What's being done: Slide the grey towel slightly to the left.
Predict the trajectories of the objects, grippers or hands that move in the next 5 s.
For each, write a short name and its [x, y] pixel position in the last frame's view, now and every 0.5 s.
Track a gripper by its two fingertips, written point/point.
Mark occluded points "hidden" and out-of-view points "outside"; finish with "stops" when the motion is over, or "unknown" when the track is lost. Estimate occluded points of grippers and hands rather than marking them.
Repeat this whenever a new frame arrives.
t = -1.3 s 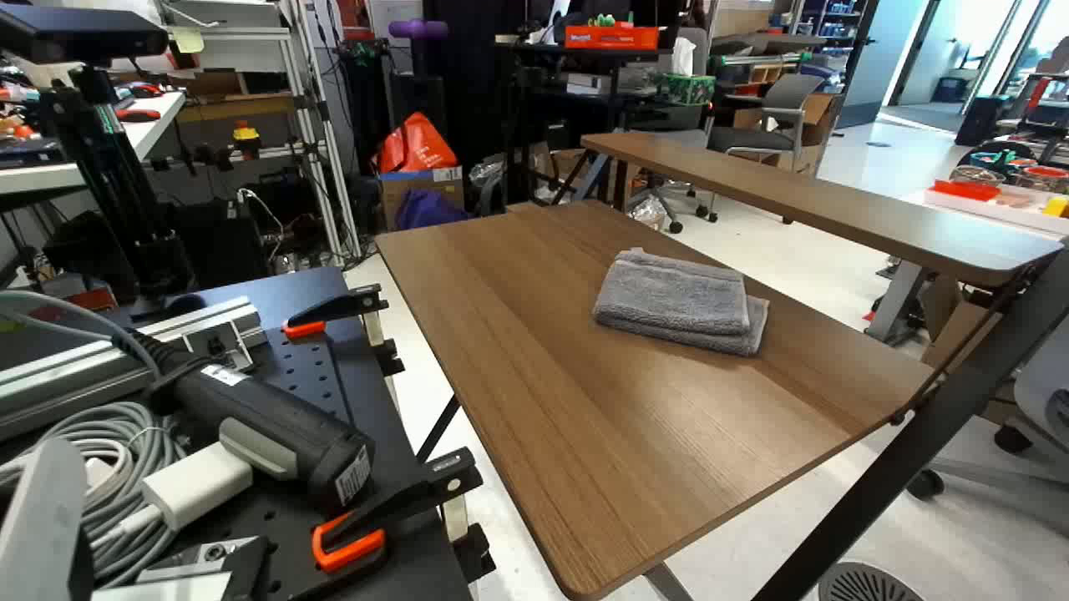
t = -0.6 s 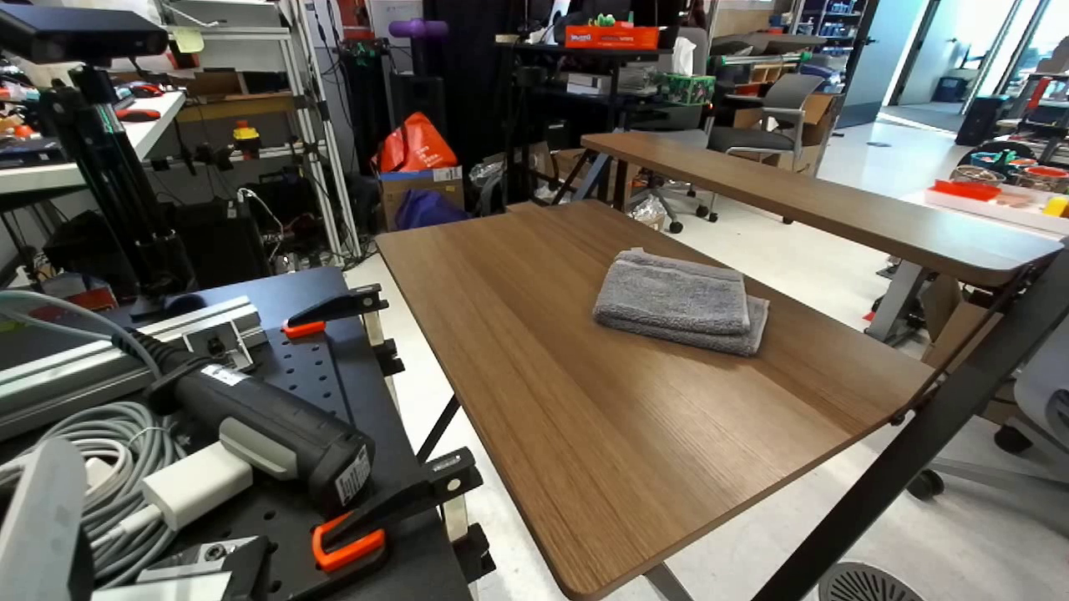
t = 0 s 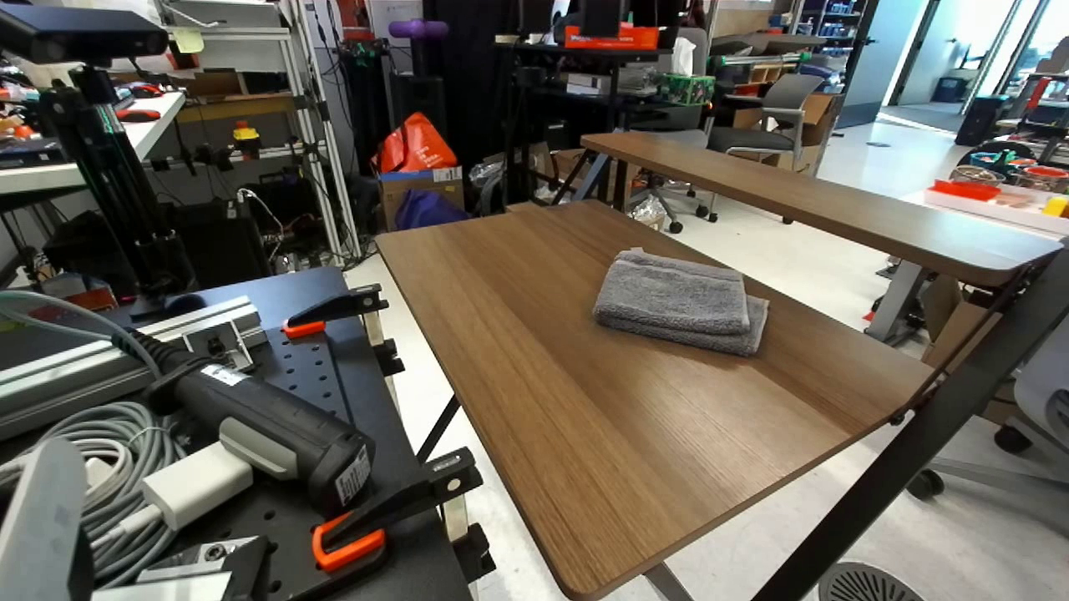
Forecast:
grey folded towel: [680, 302] [680, 302] [680, 302] [680, 302] [680, 302] [680, 302] [680, 302] [680, 302] [680, 296] [670, 281] [649, 264]
black two-finger gripper: [595, 35]/[666, 45] [601, 51]/[674, 63] [607, 66]/[681, 81] [625, 93]/[698, 113] [648, 145]/[716, 170] [644, 195]/[704, 219] [636, 235]/[691, 260] [628, 265]/[681, 290] [622, 270]/[676, 292] [612, 259]/[669, 276] [595, 246]/[653, 257]

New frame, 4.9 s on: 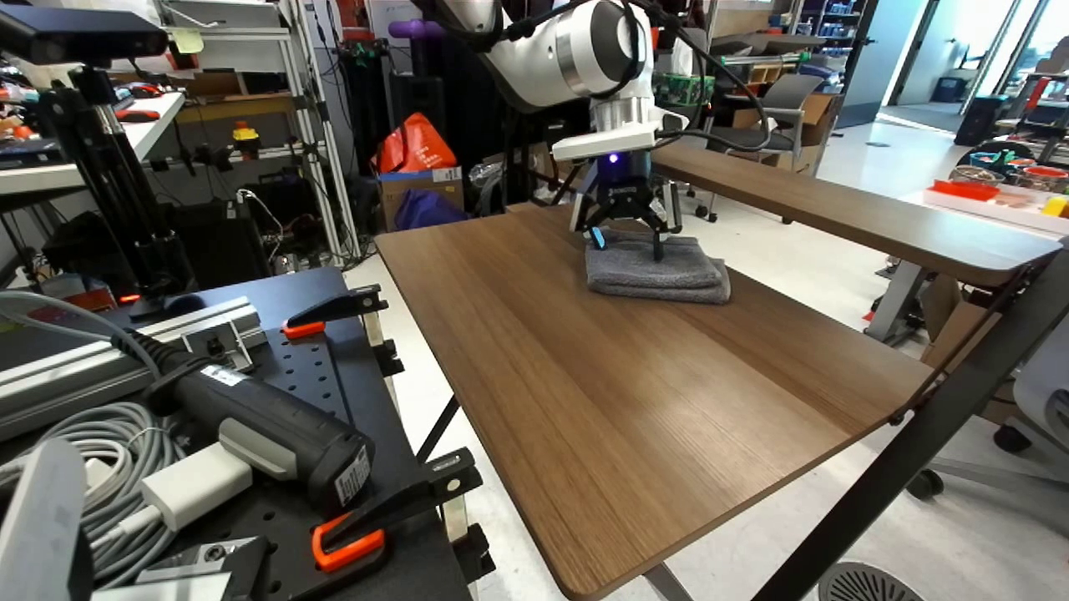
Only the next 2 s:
grey folded towel: [655, 267] [634, 254] [614, 240] stops
black two-finger gripper: [600, 249]/[658, 260] [581, 239]/[638, 248] [562, 230]/[617, 235] [572, 183]/[630, 183] [586, 131]/[648, 124]

